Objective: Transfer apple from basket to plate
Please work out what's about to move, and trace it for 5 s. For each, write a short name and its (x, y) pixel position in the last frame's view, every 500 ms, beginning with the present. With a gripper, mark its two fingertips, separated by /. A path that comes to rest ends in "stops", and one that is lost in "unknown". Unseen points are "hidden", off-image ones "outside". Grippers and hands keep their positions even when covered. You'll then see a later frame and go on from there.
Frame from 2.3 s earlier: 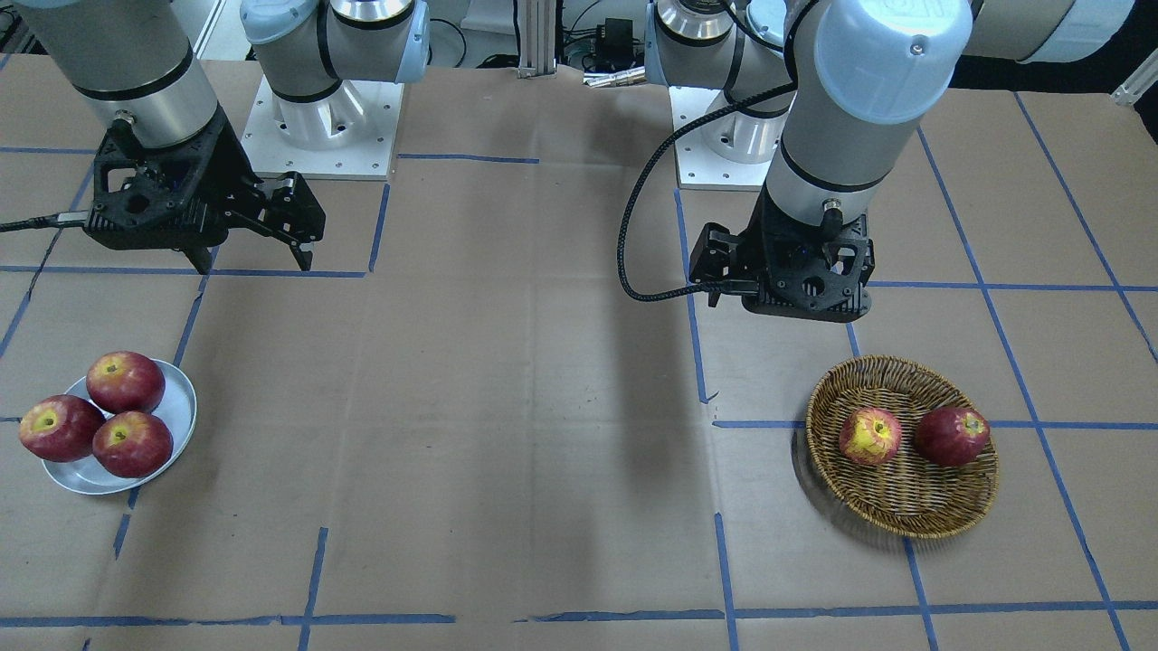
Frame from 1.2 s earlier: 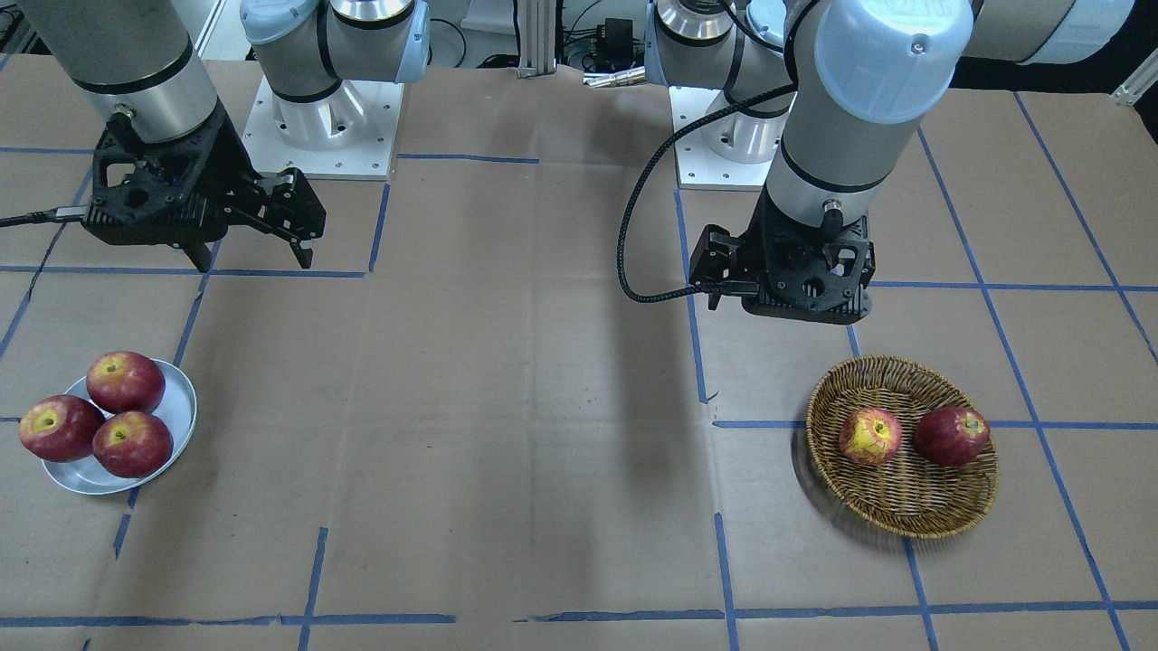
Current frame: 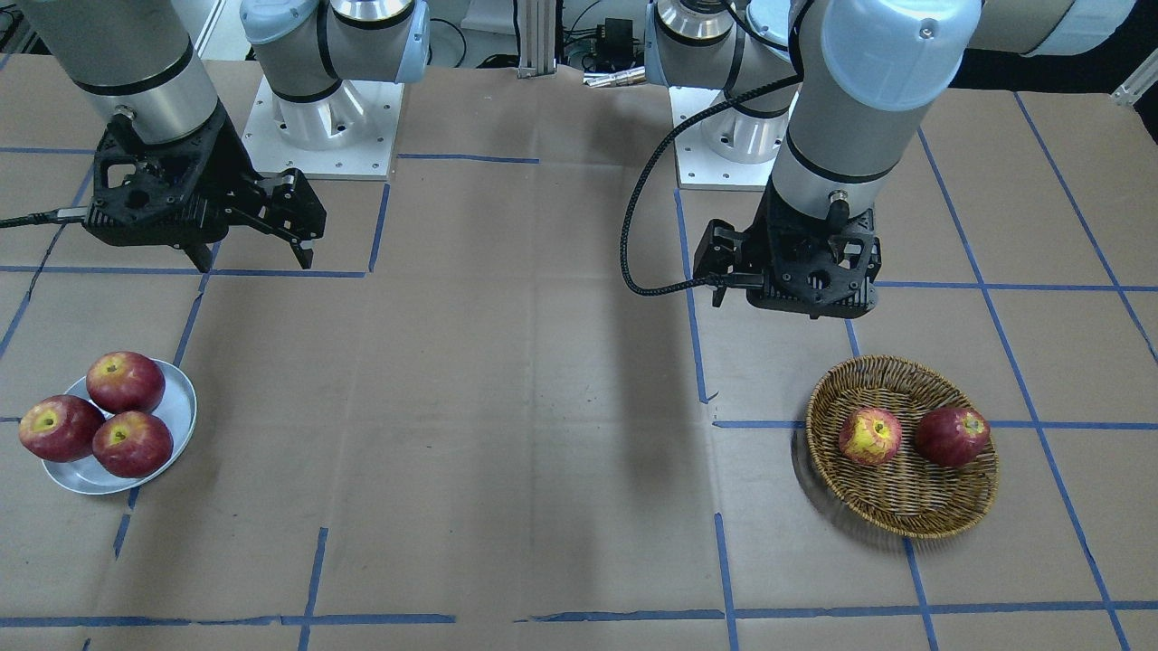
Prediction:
red-yellow apple: (870, 436) (870, 436) (870, 436) (870, 436) (870, 436) (870, 436) (878, 439) (820, 442) (723, 444) (632, 446) (565, 445)
robot's left gripper: (810, 310)/(723, 299) (842, 318)/(754, 304) (918, 348)/(836, 331) (927, 393)/(852, 379) (923, 417)/(852, 404) (904, 434)/(840, 420) (897, 437)/(856, 429) (889, 429)/(843, 420) (773, 432)/(727, 424) (654, 446)/(610, 440) (570, 446)/(530, 439)

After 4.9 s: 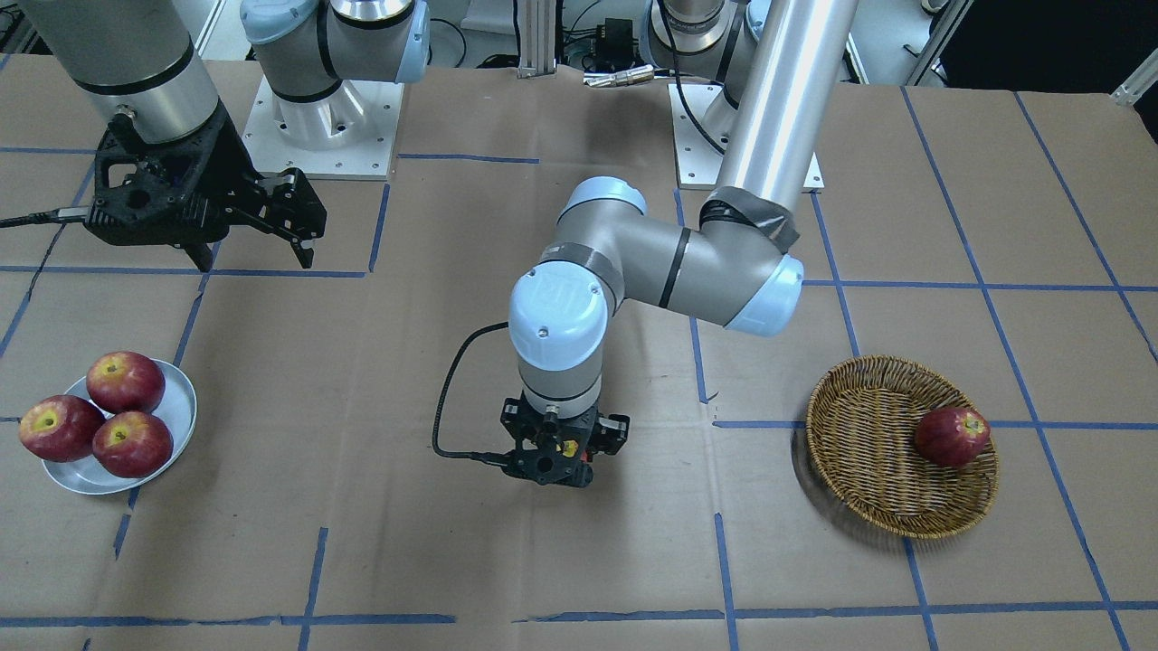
red-yellow apple: (568, 448) (550, 432) (537, 420) stops
robot's left gripper: (579, 450)/(539, 443) (560, 433)/(522, 426) (563, 419)/(526, 412) (572, 417)/(515, 409) (607, 404)/(534, 397) (761, 351)/(675, 346) (870, 277)/(780, 275) (877, 263)/(788, 261) (861, 252)/(773, 248) stops
robot's right gripper: (306, 260)/(215, 264) (306, 260)/(215, 264) (306, 260)/(215, 263) (306, 260)/(214, 263) (306, 260)/(214, 264) (305, 262)/(214, 265) (355, 279)/(266, 282) (495, 347)/(413, 348) (564, 403)/(493, 401) (571, 413)/(505, 412) (567, 414)/(506, 412)

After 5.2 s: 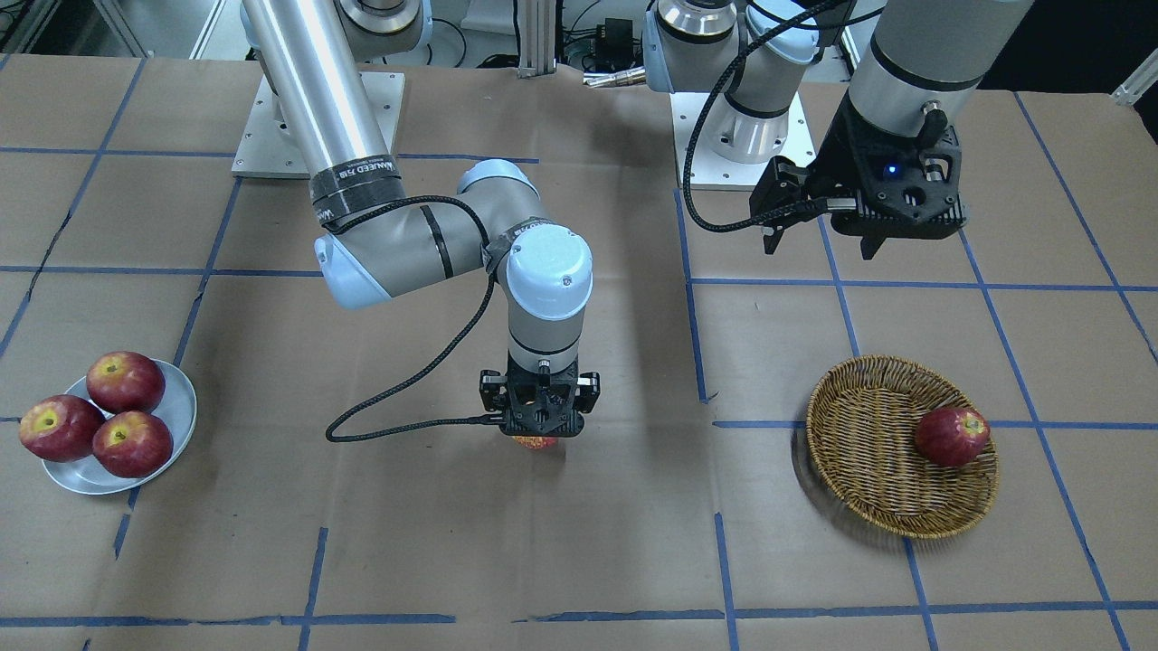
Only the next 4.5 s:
red-yellow apple: (537, 420) (468, 417) (399, 414) (240, 400) (78, 386) (74, 390) (78, 395) stops
robot's left gripper: (859, 256)/(771, 252) (863, 263)/(775, 258) (866, 264)/(777, 260) (861, 264)/(774, 259) (864, 257)/(775, 252) (873, 253)/(784, 250) (876, 242)/(787, 239) (875, 237)/(786, 234) (873, 241)/(785, 238) (855, 240)/(768, 234)
robot's right gripper: (558, 417)/(514, 416) (525, 417)/(483, 415) (364, 400)/(315, 398) (173, 386)/(120, 389) (107, 380)/(56, 386) (110, 388)/(61, 394) (116, 391)/(52, 399) (94, 385)/(3, 394) (165, 323)/(69, 328) (296, 267)/(205, 273)

